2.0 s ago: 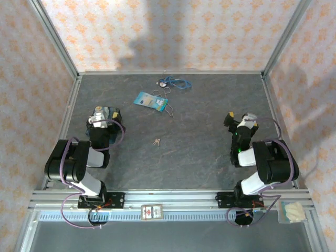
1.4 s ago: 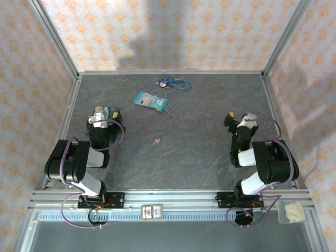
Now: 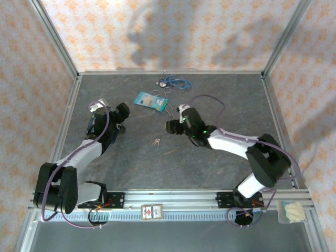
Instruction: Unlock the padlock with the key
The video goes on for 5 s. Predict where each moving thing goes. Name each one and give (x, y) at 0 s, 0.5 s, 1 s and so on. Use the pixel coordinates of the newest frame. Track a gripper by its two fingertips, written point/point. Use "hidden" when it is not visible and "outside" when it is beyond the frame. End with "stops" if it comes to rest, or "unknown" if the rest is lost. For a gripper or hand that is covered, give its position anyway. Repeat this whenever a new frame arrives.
small keys on a ring: (156, 142) (156, 142) hidden hidden hidden hidden hidden (167, 148) hidden hidden (173, 144)
robot's left gripper: (109, 114)/(123, 105) (105, 117)/(119, 107) (104, 117)/(117, 106) (107, 116)/(118, 105) (107, 117)/(118, 106) (113, 117)/(123, 107) (118, 117)/(128, 107) (116, 115)/(126, 106) (117, 116)/(128, 106) (132, 122)/(142, 113) (150, 130)/(156, 123)
robot's right gripper: (168, 123)/(179, 121) (152, 132)/(158, 130) (155, 141)/(159, 138) (158, 144)/(163, 140) (159, 141)/(163, 138) (165, 141)/(165, 141) (170, 146)/(178, 143) (168, 144)/(175, 141) (170, 145)/(174, 143) (172, 142)/(172, 142) (174, 140)/(174, 140)

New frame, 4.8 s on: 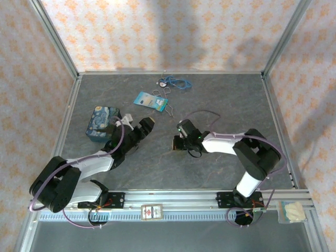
small keys on a ring: (174, 147) (171, 140) (172, 138) (175, 141) (177, 144) (178, 145) (178, 145) (180, 145) (181, 146) (182, 146) hidden
robot's left gripper: (144, 128)/(152, 120) (159, 134)/(164, 127) (168, 132)/(170, 129) (171, 129)/(171, 129) (170, 118)/(170, 118) (157, 119)/(157, 119) (156, 120)/(156, 120) (154, 124)/(158, 120) (166, 138)/(169, 134) (168, 135)/(170, 131) (167, 136)/(170, 132)
robot's right gripper: (175, 144)/(175, 144) (173, 134)/(173, 134) (174, 131)/(174, 131) (174, 129)/(174, 129) (185, 116)/(189, 116) (178, 142)/(185, 142) (176, 141)/(181, 141) (181, 142)/(181, 142) (183, 138)/(183, 138) (178, 141)/(183, 142) (182, 145)/(183, 145)

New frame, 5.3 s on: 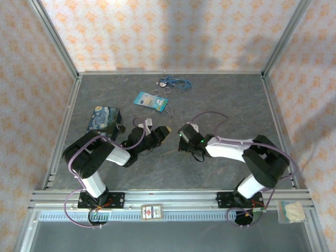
small keys on a ring: hidden (181, 139) (182, 144) hidden hidden (183, 143) (181, 135) (179, 133) (178, 132) (177, 127) (178, 126)
robot's left gripper: (168, 134)/(171, 130) (169, 134)/(172, 130) (170, 134)/(172, 130) (169, 134)/(172, 129) (167, 132)/(170, 127) (165, 130)/(168, 125) (169, 131)/(172, 127) (173, 130)/(176, 126) (178, 128)/(179, 127) (177, 124)/(177, 124) (178, 119)/(178, 119)
robot's right gripper: (185, 143)/(185, 143) (184, 132)/(184, 132) (187, 142)/(190, 143) (182, 145)/(190, 145) (183, 145)/(190, 145) (188, 143)/(189, 143) (187, 134)/(187, 134) (184, 132)/(184, 132) (182, 130)/(182, 130) (184, 124)/(189, 125) (181, 122)/(184, 121)

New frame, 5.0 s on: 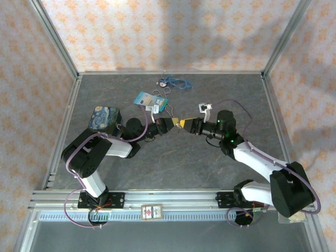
blue painted tin box: (104, 124) (104, 124) (104, 124) (104, 124) (104, 124) (107, 124) (122, 122) (127, 123) (128, 124) (128, 128) (128, 133)
small dark padlock: (121, 128) (121, 128) (121, 128) (121, 128) (121, 128) (124, 127) (138, 125) (144, 124) (144, 125) (144, 127) (145, 134)
robot's left gripper: (178, 119)/(178, 119) (178, 118)/(178, 118) (178, 119)/(178, 119) (148, 101)/(155, 98) (90, 107)/(103, 95) (84, 117)/(95, 104) (111, 114)/(121, 107) (117, 110)/(127, 106) (115, 88)/(128, 84) (138, 103)/(150, 101) (147, 113)/(160, 111)
robot's right gripper: (181, 122)/(184, 121) (178, 124)/(180, 124) (177, 123)/(177, 123) (180, 127)/(180, 127) (179, 127)/(179, 127) (179, 124)/(179, 124) (181, 128)/(181, 128) (182, 129)/(182, 129) (183, 128)/(183, 128) stops

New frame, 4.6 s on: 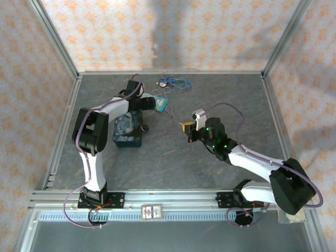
small keys on a ring: (181, 124) (182, 125) (184, 126) (187, 127) (189, 131) (187, 134) (183, 137) (186, 138) (188, 137) stops
blue painted tin box: (128, 129) (128, 135) (129, 140) (142, 142) (145, 142) (152, 138) (162, 134) stops
small dark padlock: (144, 128) (145, 136) (146, 144) (153, 154) (154, 156) (159, 154) (164, 151) (164, 150) (164, 150) hidden hidden
robot's left gripper: (140, 105)/(153, 104) (141, 107)/(155, 104) (118, 119)/(131, 112) (154, 115)/(166, 110) (133, 117)/(149, 112) (126, 149)/(141, 141) (143, 136)/(155, 126) (143, 140)/(156, 138) (155, 158)/(166, 159) (161, 149)/(172, 149) (162, 149)/(171, 149)
robot's right gripper: (185, 125)/(185, 125) (185, 126)/(185, 126) (187, 127)/(187, 127) (191, 128)/(191, 128) (192, 133)/(192, 133) (191, 133)/(191, 133) (186, 138)/(186, 138) (189, 139)/(189, 139) (190, 138)/(190, 138) stops

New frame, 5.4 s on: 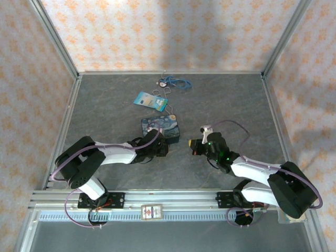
small keys on a ring: (188, 140) (182, 146) (176, 145) (174, 144) (173, 144) (173, 143) (173, 143) (175, 143) (174, 143) (173, 142) (172, 140)
blue painted tin box: (160, 131) (162, 129) (162, 125) (162, 124) (162, 123) stops
small dark padlock: hidden (167, 143) (165, 137) (166, 136) (166, 136) (166, 136) (165, 136) (165, 136) (165, 136) (165, 135) (164, 133)
robot's left gripper: (164, 148)/(167, 148) (169, 145)/(171, 145) (170, 140)/(170, 140) (170, 138)/(171, 138) (171, 138)/(171, 137) stops
robot's right gripper: (191, 141)/(191, 141) (185, 147)/(185, 147) (178, 147)/(178, 147) (176, 145)/(176, 145) (176, 145)/(176, 145) (176, 144)/(176, 144) (175, 144)/(176, 144) (177, 145)/(177, 145) (177, 145)/(177, 145) (175, 144)/(175, 144) (175, 141)/(175, 141)

